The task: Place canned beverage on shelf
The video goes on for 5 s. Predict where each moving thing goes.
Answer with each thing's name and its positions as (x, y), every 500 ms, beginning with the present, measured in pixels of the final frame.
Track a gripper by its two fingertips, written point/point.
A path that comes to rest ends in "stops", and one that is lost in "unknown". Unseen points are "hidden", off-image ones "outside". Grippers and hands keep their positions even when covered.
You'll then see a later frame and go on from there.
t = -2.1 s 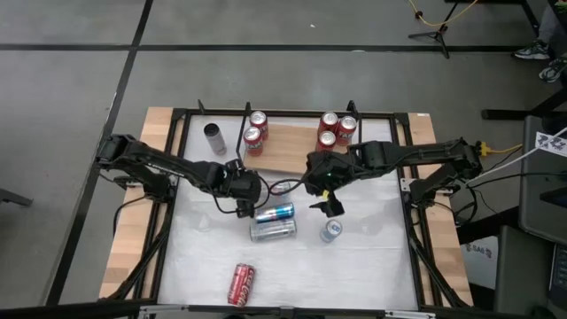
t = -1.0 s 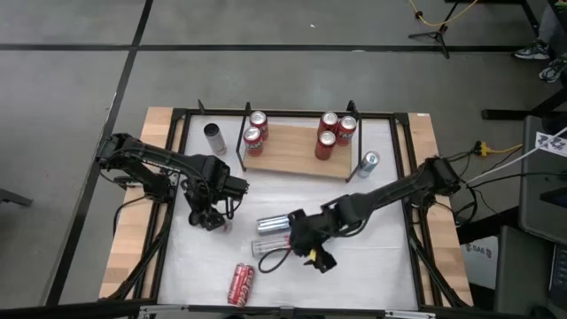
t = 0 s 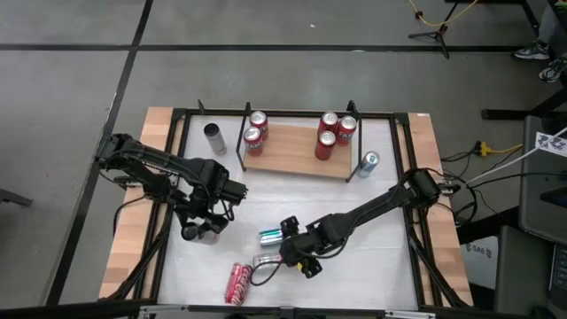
robot's left gripper: (183, 228)/(196, 237) (183, 230)/(197, 237) (179, 234)/(193, 241) (178, 231)/(195, 240) (177, 230)/(197, 240) (180, 227)/(200, 238) (185, 216)/(205, 227) (198, 208)/(215, 222) (174, 235)/(193, 248) (174, 234)/(196, 237) (177, 232)/(200, 234)

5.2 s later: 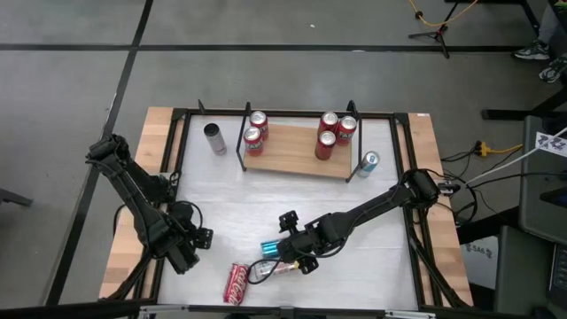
blue and silver slim can: (281, 247) (282, 252) (283, 257) (285, 263) (286, 268) (287, 274) stops
silver can with red lettering: (278, 268) (280, 273) (282, 280) (284, 287) (284, 290) (285, 294) stops
robot's left gripper: (179, 233)/(201, 236) (180, 232)/(202, 235) (186, 231)/(200, 234) (202, 215)/(212, 225) (243, 198)/(245, 212) (247, 195)/(243, 209) (247, 193)/(243, 210) (247, 194)/(243, 210) (247, 193)/(243, 210) (247, 192)/(244, 212) (241, 193)/(249, 210)

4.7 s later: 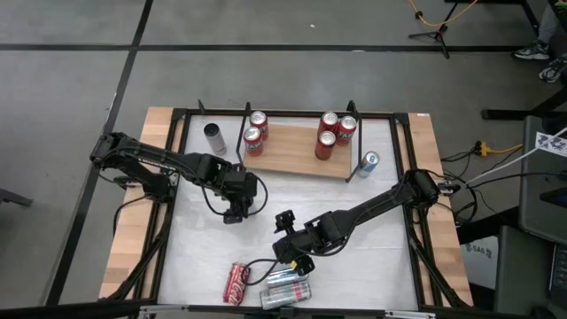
robot's left gripper: (245, 192)/(245, 212) (241, 194)/(249, 210) (241, 194)/(251, 209) (240, 194)/(252, 207) (243, 196)/(250, 207) (248, 200)/(247, 215) (249, 198)/(247, 215) (249, 195)/(248, 214) (249, 194)/(248, 214) (248, 194)/(248, 215) (257, 186)/(258, 208)

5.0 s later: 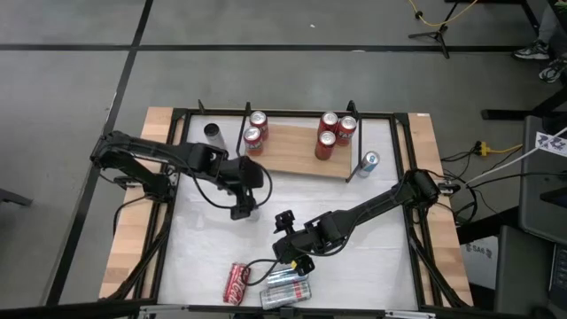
robot's left gripper: (257, 186)/(258, 208) (235, 200)/(240, 221) (224, 206)/(234, 225) (231, 197)/(242, 214) (227, 188)/(239, 206) (220, 181)/(232, 199) (219, 193)/(229, 212) (229, 188)/(241, 206) (226, 181)/(238, 199) (222, 192)/(232, 211) (219, 200)/(230, 219)
robot's right gripper: (284, 257)/(275, 233) (278, 248)/(271, 224) (266, 228)/(263, 203) (261, 230)/(258, 206) (261, 231)/(258, 206) (262, 233)/(258, 208) (269, 227)/(264, 204) (261, 228)/(256, 204) (261, 233)/(255, 209) (251, 223)/(246, 197) (246, 207)/(244, 181)

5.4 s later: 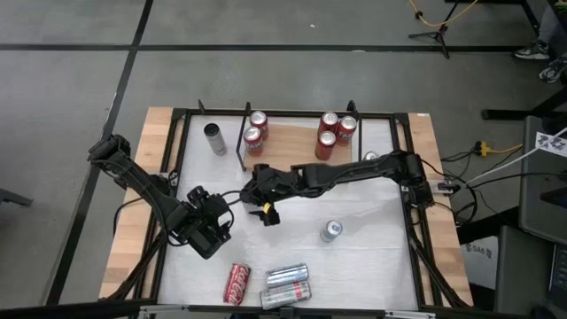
silver can with black top: (252, 200) (252, 200) (252, 200) (252, 200) (252, 199) (255, 192) (263, 170) (272, 149) (278, 128) stops
robot's left gripper: (219, 202)/(230, 221) (219, 202)/(230, 221) (220, 202)/(231, 221) (220, 203)/(231, 222) (221, 202)/(232, 221) (224, 197)/(235, 215) (226, 191)/(238, 209) stops
robot's right gripper: (249, 211)/(245, 187) (250, 210)/(246, 186) (247, 207)/(245, 183) (249, 209)/(246, 186) (249, 205)/(247, 189) (256, 200)/(254, 185) (260, 173)/(259, 156) (281, 141)/(281, 126) (275, 128)/(277, 115) (275, 124)/(278, 112) (273, 122)/(277, 109)

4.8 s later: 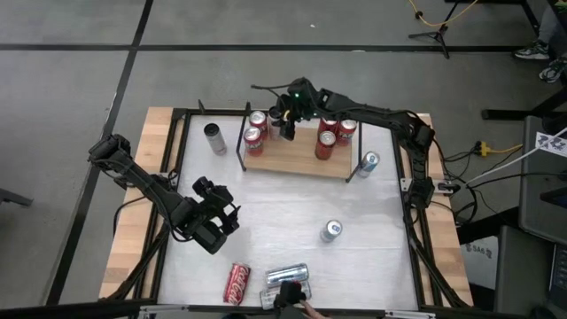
robot's left gripper: (227, 187)/(240, 205) (227, 187)/(240, 205) (227, 187)/(240, 205) (228, 178)/(244, 194) (216, 153)/(233, 166) (194, 129)/(215, 134) (194, 125)/(215, 129) (198, 125)/(219, 129) stops
robot's right gripper: (273, 122)/(276, 110) (273, 124)/(278, 109) (273, 122)/(277, 106) (276, 115)/(280, 98) (268, 131)/(270, 112) (267, 175)/(264, 155) (275, 209)/(268, 188) (282, 233)/(274, 211) (288, 241)/(278, 219) stops

